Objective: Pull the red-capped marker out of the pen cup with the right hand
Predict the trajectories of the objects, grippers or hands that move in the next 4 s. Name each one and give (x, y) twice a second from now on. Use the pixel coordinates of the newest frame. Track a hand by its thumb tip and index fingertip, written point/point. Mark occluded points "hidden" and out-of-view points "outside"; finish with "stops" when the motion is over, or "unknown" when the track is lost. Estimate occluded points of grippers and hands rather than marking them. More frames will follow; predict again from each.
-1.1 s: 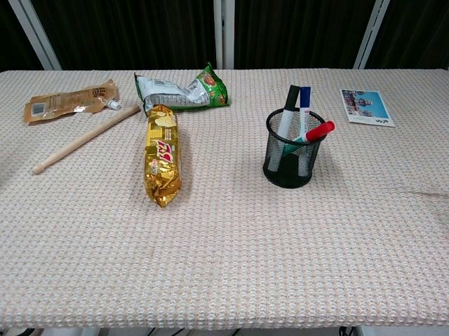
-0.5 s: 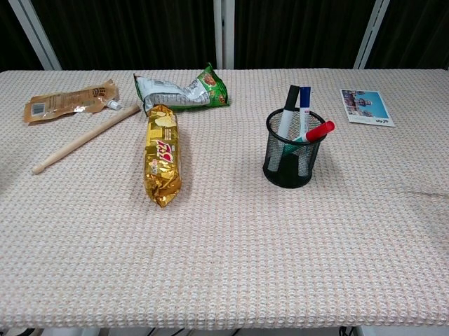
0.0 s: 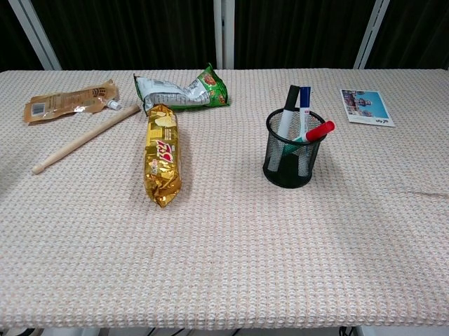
red-capped green marker: (307, 139) (307, 139) (307, 139) (307, 139) (316, 126) (342, 98) (402, 75) (372, 147) (327, 177)
right robot hand: outside (357, 140)/(322, 71) (331, 141)/(309, 110) (323, 139)/(312, 122) (335, 124)/(329, 111) (367, 94)/(364, 81) (429, 72)/(430, 62) (397, 144)/(391, 132) outside

